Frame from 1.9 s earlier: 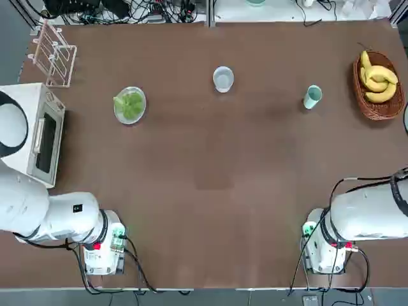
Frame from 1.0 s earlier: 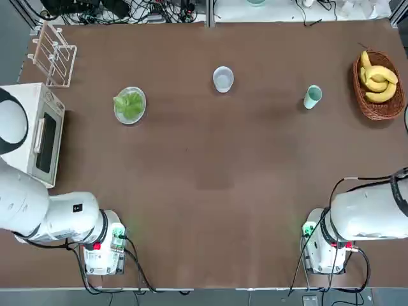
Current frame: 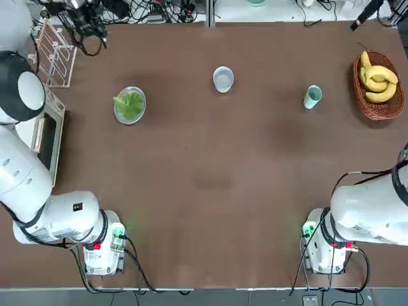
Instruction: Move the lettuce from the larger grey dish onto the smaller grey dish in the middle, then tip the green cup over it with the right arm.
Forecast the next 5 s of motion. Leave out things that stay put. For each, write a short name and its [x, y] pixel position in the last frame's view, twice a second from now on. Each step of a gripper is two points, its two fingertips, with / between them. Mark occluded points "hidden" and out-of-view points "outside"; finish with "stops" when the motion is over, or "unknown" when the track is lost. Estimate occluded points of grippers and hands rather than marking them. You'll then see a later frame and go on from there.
green lettuce leaf: [129, 105] [129, 105] [129, 105] [129, 105] [129, 105] [129, 105] [127, 103] [123, 89] [133, 69] [163, 71] [192, 73]
left gripper: [87, 53]/[106, 48] [95, 73]/[113, 66] [103, 92]/[120, 84] [111, 98]/[127, 89] [117, 101]/[131, 92] [121, 103]/[132, 96] [123, 100]/[127, 98] [119, 83]/[123, 82] [129, 63]/[133, 62] [159, 65]/[162, 64] [188, 67]/[192, 66]
right gripper: [351, 25]/[353, 30] [345, 38]/[347, 48] [339, 51]/[341, 66] [335, 61]/[338, 80] [331, 67]/[333, 87] [327, 71]/[327, 91] [322, 74]/[323, 93] [320, 73]/[322, 93] [317, 76]/[320, 96] [314, 80]/[317, 101] [311, 84]/[314, 105]

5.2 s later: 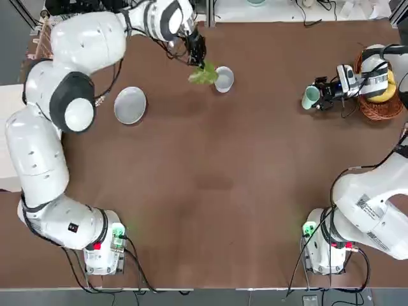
green lettuce leaf: [204, 73] [212, 72] [219, 71] [222, 78] [220, 76] stops
green cup: [310, 98] [307, 92] [302, 85] [295, 74] [289, 69] [285, 66] [276, 63] [262, 61] [250, 64] [244, 67] [241, 69]
left gripper: [200, 68]/[204, 67] [207, 68]/[211, 66] [213, 69]/[217, 67] [216, 76]/[221, 75] [214, 75]/[219, 71] [211, 77]/[221, 63] [200, 63]/[210, 43] [174, 49]/[183, 29] [135, 37]/[144, 19] outside outside
right gripper: [310, 86]/[312, 106] [305, 82]/[307, 100] [300, 77]/[301, 93] [293, 66]/[294, 82] [288, 61]/[288, 76] [283, 57]/[284, 73] [274, 56]/[275, 70] [260, 55]/[262, 68] [249, 58]/[250, 70] [243, 62]/[243, 72] [240, 64]/[239, 73]

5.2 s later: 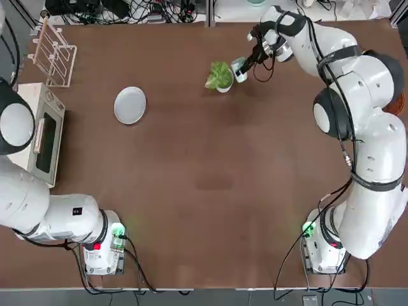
green cup: [240, 69] [238, 71] [235, 72] [233, 74] [232, 77] stops
right gripper: [238, 65]/[237, 74] [237, 66]/[234, 73] [236, 67]/[231, 73] [235, 69]/[228, 76] [235, 72]/[227, 78] [236, 74]/[227, 79] [237, 75]/[226, 78] [237, 76]/[226, 78] [238, 77]/[226, 78] [238, 78]/[225, 76] [238, 80]/[224, 75]

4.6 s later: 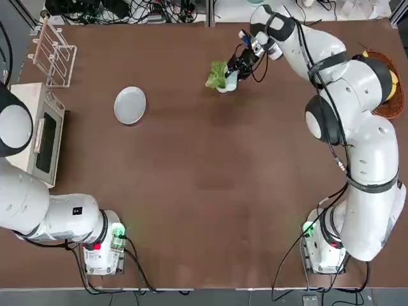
green cup: [231, 78] [231, 78] [230, 77] [230, 77] [231, 75] [234, 73] [252, 66] [284, 60] [296, 60] [302, 63] [311, 76]
right gripper: [238, 78]/[225, 76] [238, 80]/[224, 74] [237, 81]/[224, 73] [237, 81]/[224, 72] [238, 80]/[224, 71] [239, 72]/[231, 72] [253, 62]/[251, 70] [284, 55]/[285, 67] [296, 53]/[298, 67] [300, 55]/[302, 71] [309, 68]/[311, 85]

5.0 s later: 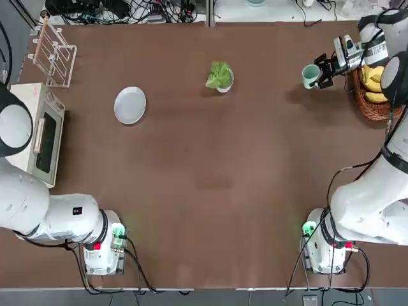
green cup: [311, 76] [310, 86] [310, 91] stops
right gripper: [309, 68]/[311, 85] [308, 78]/[310, 95] [308, 82]/[310, 99] [310, 81]/[313, 101] [316, 79]/[322, 98] [326, 57]/[329, 75] [324, 35]/[323, 46] [316, 17]/[324, 22] outside outside outside

